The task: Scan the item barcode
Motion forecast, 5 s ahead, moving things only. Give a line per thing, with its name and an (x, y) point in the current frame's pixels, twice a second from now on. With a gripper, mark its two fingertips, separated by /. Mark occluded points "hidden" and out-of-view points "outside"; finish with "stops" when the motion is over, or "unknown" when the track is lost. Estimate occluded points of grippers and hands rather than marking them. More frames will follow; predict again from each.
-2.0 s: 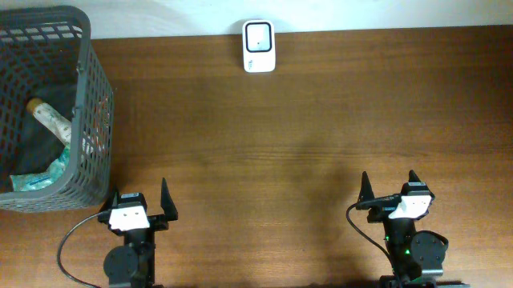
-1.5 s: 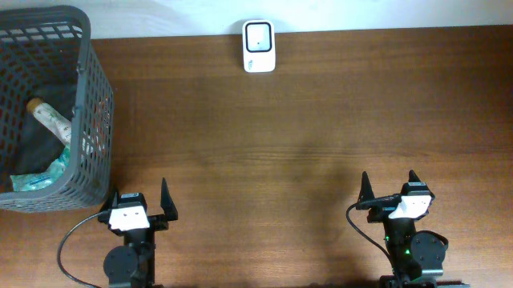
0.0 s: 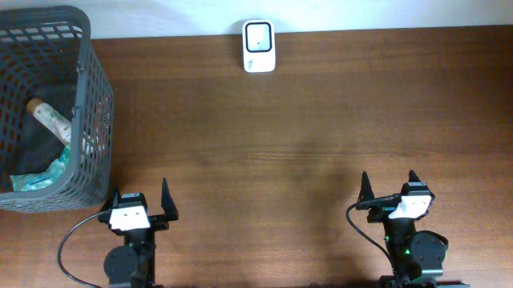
white tube with gold cap: (60, 126) (60, 126) (60, 126) (60, 126) (60, 126) (60, 126) (58, 126) (55, 124) (69, 96) (138, 48) (260, 82)
robot's left gripper: (116, 187)/(160, 181) (116, 187)/(160, 181) (145, 170)/(191, 185) outside/(91, 34) outside/(20, 51) (23, 126)/(60, 106) (45, 138)/(68, 123) (63, 133)/(63, 133) (17, 75)/(17, 75) (164, 29)/(164, 29) (278, 91)/(278, 91)

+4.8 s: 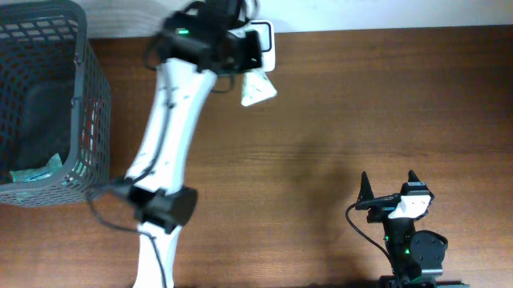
white tube with gold cap: (251, 66) (273, 106) (279, 118) stops
teal wipes packet: (38, 171) (38, 171) (38, 171) (38, 171) (38, 171) (38, 171) (32, 154) (83, 57) (178, 80) (260, 127) (261, 128)
robot's left gripper: (253, 60)/(253, 60) (276, 115)/(276, 115) (257, 75)/(287, 73) (2, 77)/(40, 38) (5, 162)/(23, 127) (29, 189)/(41, 158) (38, 181)/(38, 180) (27, 35)/(28, 32) (243, 78)/(244, 78) (249, 122)/(271, 123) (66, 27)/(108, 7)

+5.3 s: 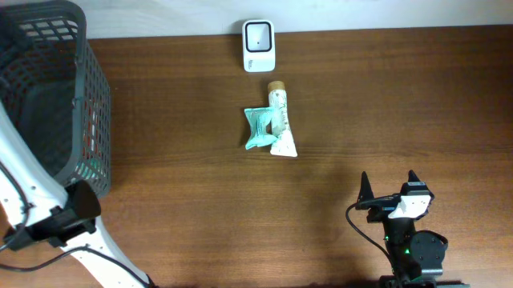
red-orange snack bar: (91, 126) (91, 126) (73, 116) (56, 105) (61, 70) (134, 54) (234, 114) (228, 130) stops
robot's left gripper: outside/(11, 42) (32, 116)/(70, 101) (58, 131)/(91, 120) (80, 141)/(82, 140) (9, 53)/(9, 53) (205, 57)/(205, 57) (235, 127)/(235, 127) (214, 89)/(231, 86) outside/(8, 28) outside/(1, 75) outside/(3, 72)

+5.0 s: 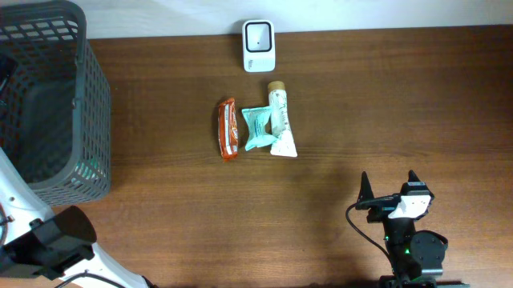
small teal tissue pack: (87, 169) (87, 169) (87, 169) (87, 169) (87, 168) (86, 167) hidden (158, 56) (209, 120) (209, 146) (209, 146)
robot's left gripper: outside/(3, 72) (4, 103)/(30, 60) (31, 120)/(47, 78) (59, 154)/(66, 117) (76, 173)/(81, 143) (79, 167)/(79, 167) outside (208, 49)/(208, 49) (210, 126)/(210, 126) (177, 76)/(221, 76) (165, 94)/(214, 94)

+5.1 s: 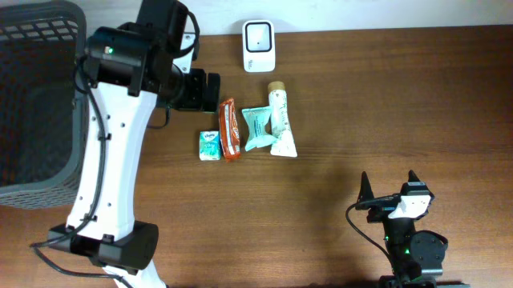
robot's left gripper: (166, 101)/(214, 102) (150, 98)/(194, 91) (145, 95)/(190, 88) (73, 19)/(73, 19) (51, 51)/(51, 51) (86, 50)/(86, 50) (22, 27)/(66, 10) (149, 73)/(149, 73) (123, 93)/(123, 93) (103, 88)/(103, 88) (111, 86)/(152, 74)
robot's right gripper: (365, 173)/(407, 171) (344, 227)/(381, 182) (330, 121)/(358, 97) (281, 147)/(300, 135) (284, 146)/(308, 133) (284, 146)/(308, 133) (284, 146)/(308, 133) (284, 143)/(308, 130) (287, 144)/(313, 132) (287, 144)/(313, 131) (292, 126)/(325, 120)

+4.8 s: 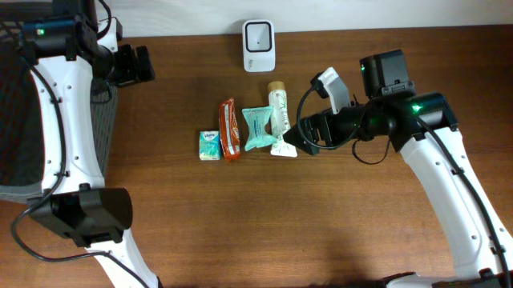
white tube with gold cap: (280, 119) (280, 119) (280, 119) (278, 103) (273, 34) (264, 34) (274, 35) (265, 44) (463, 61) (507, 142) (506, 149)
robot's right gripper: (286, 138)/(312, 124) (285, 108)/(316, 104) (273, 114)/(290, 113) (278, 118)/(279, 118) (268, 26)/(269, 26) (261, 28)/(261, 28) (271, 31)/(271, 31) (265, 40)/(265, 40) (477, 62)/(477, 62) outside (397, 48)/(416, 72)

